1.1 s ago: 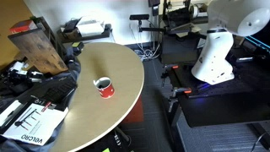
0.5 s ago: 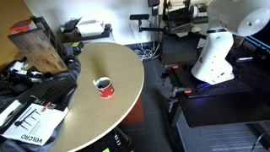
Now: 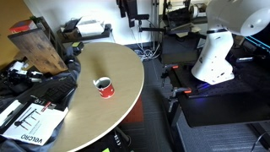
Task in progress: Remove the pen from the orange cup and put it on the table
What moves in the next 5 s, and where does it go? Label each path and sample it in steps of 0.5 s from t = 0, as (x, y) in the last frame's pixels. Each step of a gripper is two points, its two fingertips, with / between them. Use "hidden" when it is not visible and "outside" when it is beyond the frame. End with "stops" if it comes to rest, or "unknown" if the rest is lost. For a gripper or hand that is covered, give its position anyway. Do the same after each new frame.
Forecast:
gripper: (124, 17)/(132, 26) (101, 30)/(111, 37) (100, 42)/(101, 51) (106, 53)/(102, 62) (108, 52)/(102, 61) (108, 70)/(97, 80) (106, 74)/(92, 80) (103, 81)/(94, 84) (105, 81)/(97, 83) (106, 83)/(100, 85) (107, 85)/(101, 87)

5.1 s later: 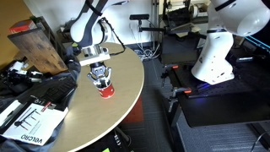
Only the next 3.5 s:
black and white marker pen: (105, 89) (110, 82) (115, 74) (121, 70) (132, 74) (129, 77) (129, 83) (128, 88)
gripper: (107, 86)/(102, 87) (104, 85)/(101, 86) (105, 73)/(102, 74) (124, 69)/(121, 71) (133, 74)/(130, 76) (129, 77)/(126, 78) (129, 78)/(126, 79) (125, 74)/(114, 76)

